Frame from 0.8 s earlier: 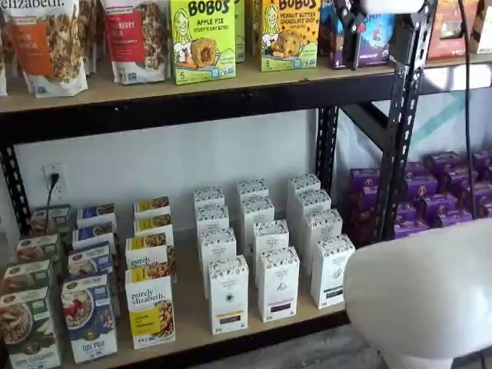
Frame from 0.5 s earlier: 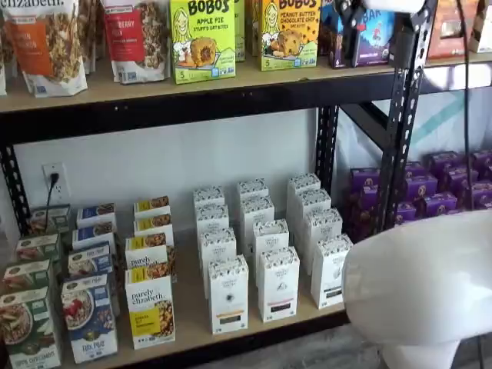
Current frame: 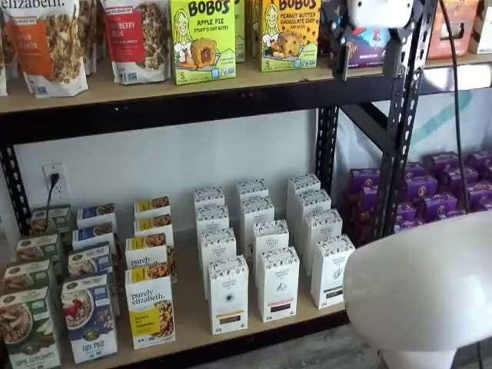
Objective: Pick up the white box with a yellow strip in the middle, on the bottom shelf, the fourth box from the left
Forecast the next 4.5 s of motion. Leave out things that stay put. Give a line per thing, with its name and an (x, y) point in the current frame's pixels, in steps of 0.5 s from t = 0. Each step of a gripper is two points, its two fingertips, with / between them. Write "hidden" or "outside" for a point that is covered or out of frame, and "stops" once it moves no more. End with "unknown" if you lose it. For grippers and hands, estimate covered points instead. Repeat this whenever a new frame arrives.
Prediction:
gripper: (340, 74)/(387, 72) (323, 101)/(368, 98) (306, 136)/(348, 131) (285, 175)/(326, 168) (269, 202)/(308, 195) (259, 222)/(295, 215) (252, 238)/(287, 231) (240, 257)/(273, 250) (231, 267)/(262, 260) (226, 268)/(256, 260)

